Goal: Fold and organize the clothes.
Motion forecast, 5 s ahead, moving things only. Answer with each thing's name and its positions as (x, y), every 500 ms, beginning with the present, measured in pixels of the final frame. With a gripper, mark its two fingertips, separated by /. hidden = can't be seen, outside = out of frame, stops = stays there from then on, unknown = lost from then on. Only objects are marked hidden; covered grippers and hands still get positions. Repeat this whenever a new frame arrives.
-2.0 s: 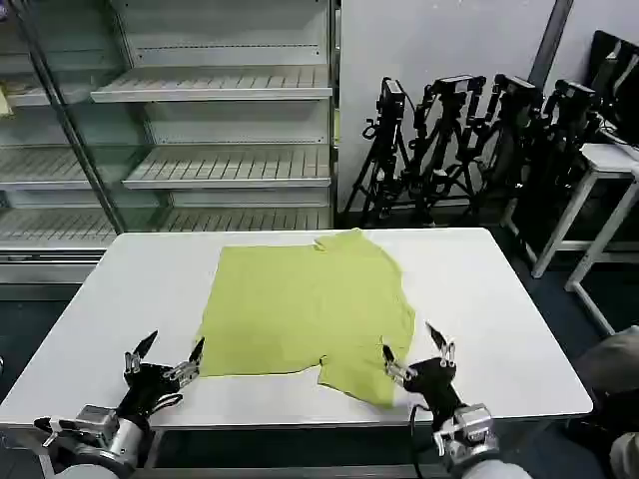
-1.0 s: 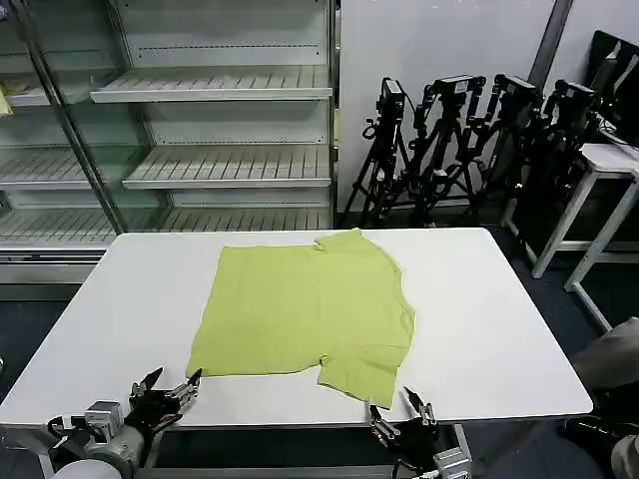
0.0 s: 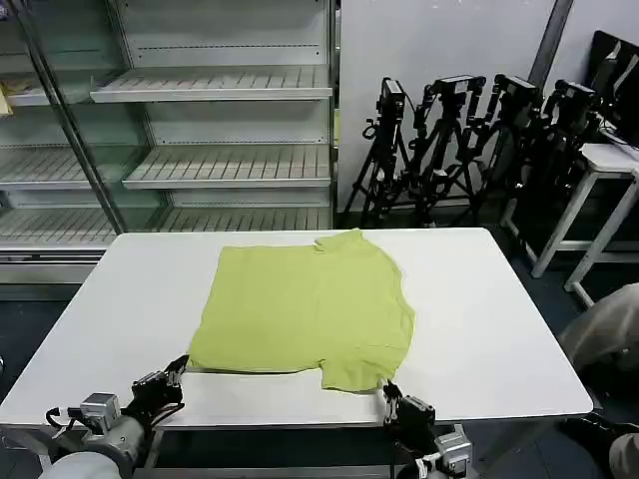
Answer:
lime green T-shirt: (310, 310) (309, 303) (309, 295) (309, 291) (309, 287) (309, 285) (309, 285) (310, 286) (314, 288) (314, 300) (308, 325)
robot's left gripper: (185, 351)/(186, 351) (191, 327)/(192, 327) (196, 301)/(197, 301) (205, 290)/(205, 290) (208, 287)/(208, 287) (189, 288)/(220, 290) (186, 299)/(218, 302) (207, 316)/(207, 316) (208, 322)/(208, 322) (206, 335)/(207, 335) (190, 360)/(191, 360)
robot's right gripper: (386, 365)/(386, 365) (382, 323)/(382, 323) (378, 293)/(378, 293) (377, 277)/(377, 277) (374, 275)/(379, 274) (368, 279)/(398, 270) (383, 305)/(414, 297) (401, 322)/(401, 322) (403, 324)/(403, 324) (405, 336)/(405, 336) (407, 366)/(407, 366)

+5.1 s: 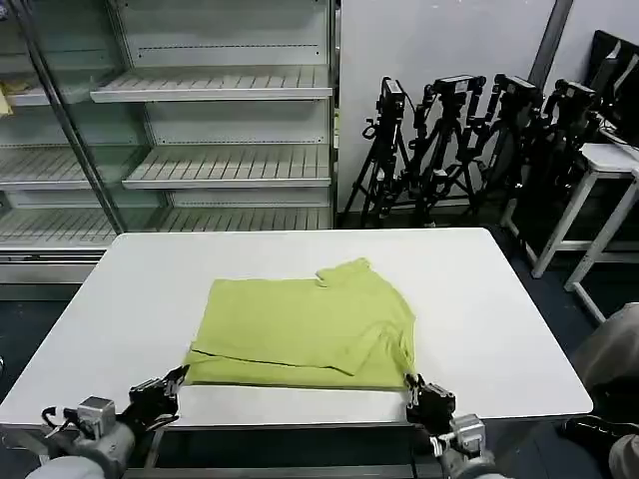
lime green T-shirt: (307, 330) (306, 334) (305, 338) (304, 341) (304, 341) (304, 341) (302, 341) (301, 340) (300, 340) (299, 345) (299, 353)
robot's left gripper: (176, 362)/(196, 364) (151, 356)/(190, 361) (166, 314)/(202, 321) (189, 282)/(220, 286) (197, 278)/(226, 280) (198, 280)/(227, 283) (213, 284)/(214, 284) (217, 281)/(217, 281) (212, 280)/(213, 280) (205, 288)/(205, 288) (202, 303)/(202, 303)
robot's right gripper: (394, 375)/(418, 367) (404, 371)/(441, 360) (392, 311)/(428, 303) (373, 267)/(404, 263) (355, 258)/(384, 256) (360, 259)/(369, 259) (359, 263)/(359, 263) (360, 261)/(360, 261) (365, 259)/(365, 259) (373, 278)/(373, 278) (375, 296)/(375, 296)

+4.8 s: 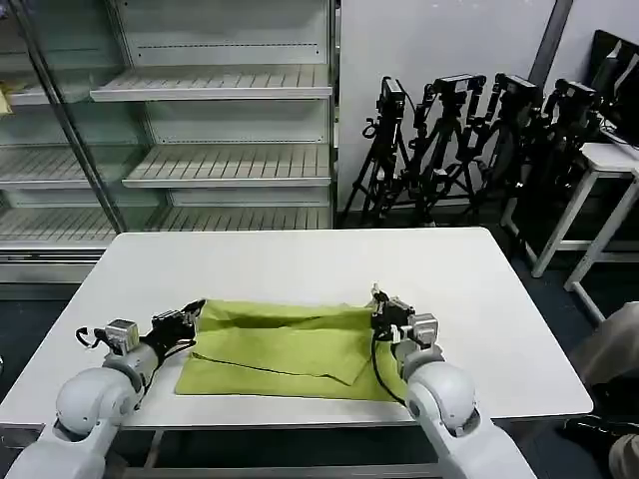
lime green T-shirt: (299, 351) (299, 356) (299, 357) (299, 357) (299, 358) (299, 358) (296, 357) (238, 352) (241, 352) (262, 353) (271, 353)
robot's left gripper: (202, 297)/(203, 297) (200, 311)/(200, 311) (200, 325)/(200, 325) (184, 323)/(216, 331) (182, 330)/(216, 330) (202, 341)/(202, 341) (207, 348)/(207, 347) (141, 321)/(142, 321) (156, 298)/(157, 299) (248, 316)/(249, 316) (288, 325)/(288, 325)
robot's right gripper: (374, 289)/(374, 289) (381, 303)/(381, 303) (386, 312)/(386, 312) (368, 324)/(401, 315) (375, 321)/(409, 311) (376, 324)/(411, 315) (373, 326)/(408, 317) (375, 325)/(410, 315) (376, 326)/(411, 317) (388, 322)/(423, 313) (402, 311)/(438, 303)

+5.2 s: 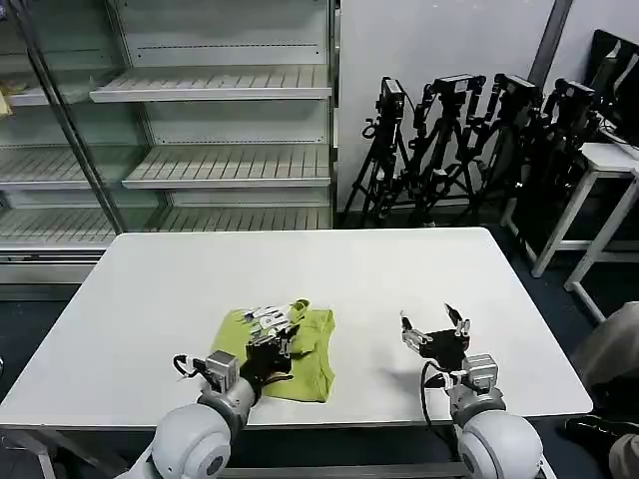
lime green T-shirt: (273, 353) (273, 354) (273, 355) (274, 355) (274, 355) (275, 355) (230, 349) (145, 332) (163, 325) (241, 327) (263, 322)
robot's left gripper: (294, 324)/(295, 324) (290, 318)/(324, 328) (268, 293)/(303, 301) (218, 320)/(253, 324) (229, 335)/(229, 335) (235, 339)/(236, 339) (221, 327)/(221, 327) (85, 300)/(85, 300) (171, 298)/(171, 298) (267, 297)/(267, 297) (265, 284)/(299, 276)
robot's right gripper: (405, 309)/(441, 302) (408, 308)/(445, 301) (410, 304)/(447, 297) (410, 298)/(448, 291) (408, 299)/(445, 292) (406, 300)/(443, 293) (402, 300)/(439, 293) (394, 299)/(431, 292) (399, 300)/(436, 293) (412, 290)/(450, 282) (416, 280)/(454, 273)

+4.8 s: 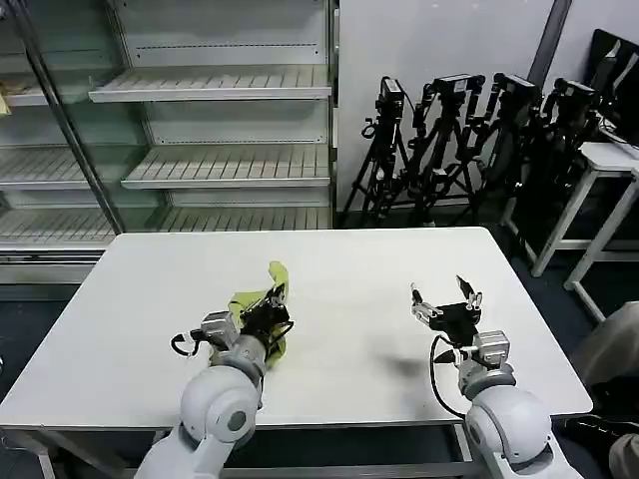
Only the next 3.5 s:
lime green T-shirt: (256, 319) (274, 327) (285, 331) stops
robot's left gripper: (271, 285)/(285, 282) (271, 272)/(304, 261) (219, 253)/(255, 249) (177, 264)/(214, 268) (165, 270)/(202, 275) stops
robot's right gripper: (415, 283)/(453, 276) (420, 274)/(458, 268) (406, 267)/(443, 261) (387, 266)/(422, 260) (388, 264)/(422, 258) stops

